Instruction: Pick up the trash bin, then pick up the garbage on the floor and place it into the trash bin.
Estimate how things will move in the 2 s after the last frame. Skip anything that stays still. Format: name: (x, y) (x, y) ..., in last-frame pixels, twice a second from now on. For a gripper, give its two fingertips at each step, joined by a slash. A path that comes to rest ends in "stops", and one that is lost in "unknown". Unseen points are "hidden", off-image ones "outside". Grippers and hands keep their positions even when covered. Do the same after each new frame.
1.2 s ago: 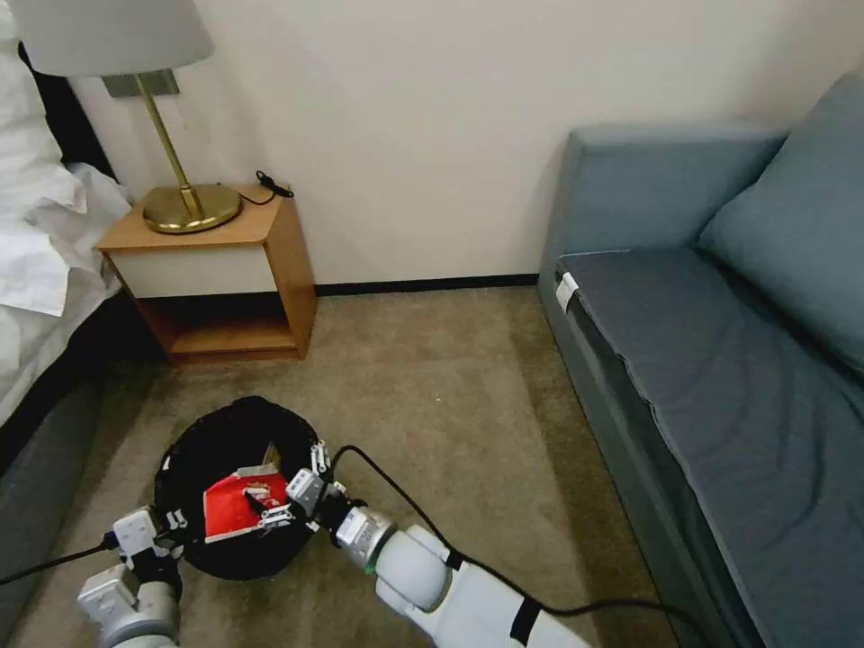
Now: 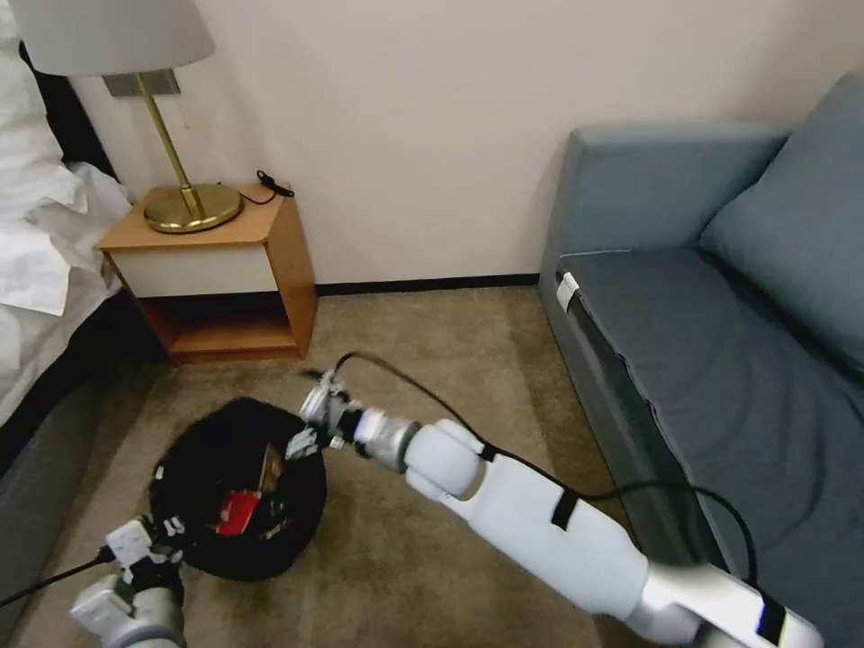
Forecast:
trash bin with black liner: (239, 489) (225, 471) (227, 480) stops
red paper package: (238, 513) (239, 502) (247, 494) stops
robot's left gripper: (168, 501)/(170, 500) (165, 512)/(167, 510) (164, 521)/(170, 513) (113, 529)/(153, 491) (55, 469)/(148, 447)
robot's right gripper: (303, 370)/(270, 426) (404, 354)/(361, 387) (407, 358)/(361, 389) (408, 367)/(363, 398) (443, 363)/(392, 381)

